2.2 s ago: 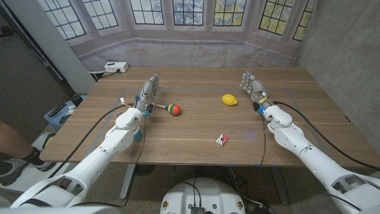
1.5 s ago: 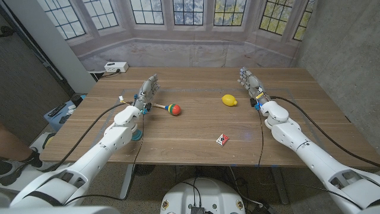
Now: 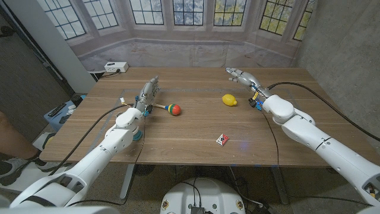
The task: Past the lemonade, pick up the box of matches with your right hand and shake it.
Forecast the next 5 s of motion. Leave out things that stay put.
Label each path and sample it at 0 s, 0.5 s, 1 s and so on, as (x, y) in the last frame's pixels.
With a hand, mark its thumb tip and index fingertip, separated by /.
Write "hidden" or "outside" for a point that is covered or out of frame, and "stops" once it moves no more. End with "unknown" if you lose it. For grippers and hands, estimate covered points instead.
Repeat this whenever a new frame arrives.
left robot hand: (159, 89)/(157, 77) (160, 89)/(159, 77) (160, 88)/(160, 76) (162, 89)/(162, 76) stops
right robot hand: (230, 79)/(227, 69) (223, 77)/(222, 72) (218, 82)/(218, 75) (218, 89)/(216, 80) (218, 97)/(214, 86) (219, 106)/(213, 94) (222, 112)/(214, 99) (225, 118)/(216, 106) (227, 124)/(217, 112) (228, 129)/(218, 117) (229, 134)/(218, 121)

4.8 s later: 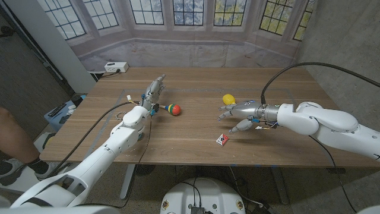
right robot hand: (229, 132)/(218, 119) (229, 137)/(218, 124) (229, 142)/(217, 129) (228, 144)/(215, 131) (226, 144)/(214, 133) (225, 144)/(214, 134) (224, 144)/(215, 136) (224, 144)/(216, 136) (222, 142)/(216, 136) stops

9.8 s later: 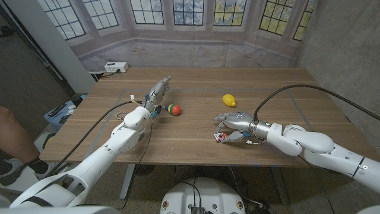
red and white matchbox: (220, 137) (220, 133) (218, 127) (217, 121) (215, 113) (213, 106) (211, 98) (210, 92) (209, 88) (208, 86) (208, 84)
right robot hand: (221, 141)/(217, 132) (220, 137)/(217, 128) (219, 131)/(216, 122) (218, 125)/(214, 117) (216, 118)/(213, 108) (214, 110)/(211, 101) (212, 102)/(210, 94) (211, 96)/(209, 88) (210, 92)/(208, 84) (209, 90)/(208, 82) (209, 88)/(208, 80)

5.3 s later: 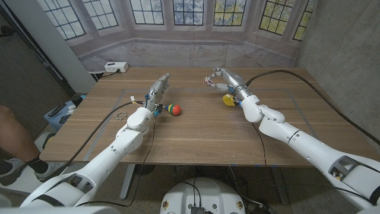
red and white matchbox: (208, 81) (213, 78) (217, 77) (215, 78) (208, 82) (201, 87) (197, 94) (194, 100) (193, 99) (195, 93) (199, 85)
right robot hand: (210, 85)/(209, 78) (214, 81)/(213, 74) (219, 80)/(218, 74) (216, 82)/(215, 75) (209, 86)/(208, 79) (203, 90)/(201, 83) (199, 97)/(196, 90) (196, 103)/(193, 95) (196, 103)/(193, 95) (197, 96)/(195, 89) (200, 88)/(199, 81)

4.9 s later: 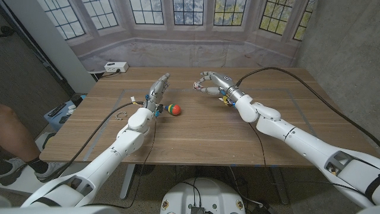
red and white matchbox: (198, 86) (203, 80) (208, 76) (210, 73) (209, 74) (204, 80) (199, 86) (198, 94) (196, 101) stops
right robot hand: (199, 90)/(198, 83) (204, 83)/(203, 76) (210, 79)/(208, 72) (212, 77)/(211, 70) (210, 78)/(210, 71) (205, 83)/(204, 76) (201, 90)/(199, 83) (199, 98)/(197, 90) (198, 105)/(196, 97) (196, 109)/(194, 100) (196, 108)/(194, 99)

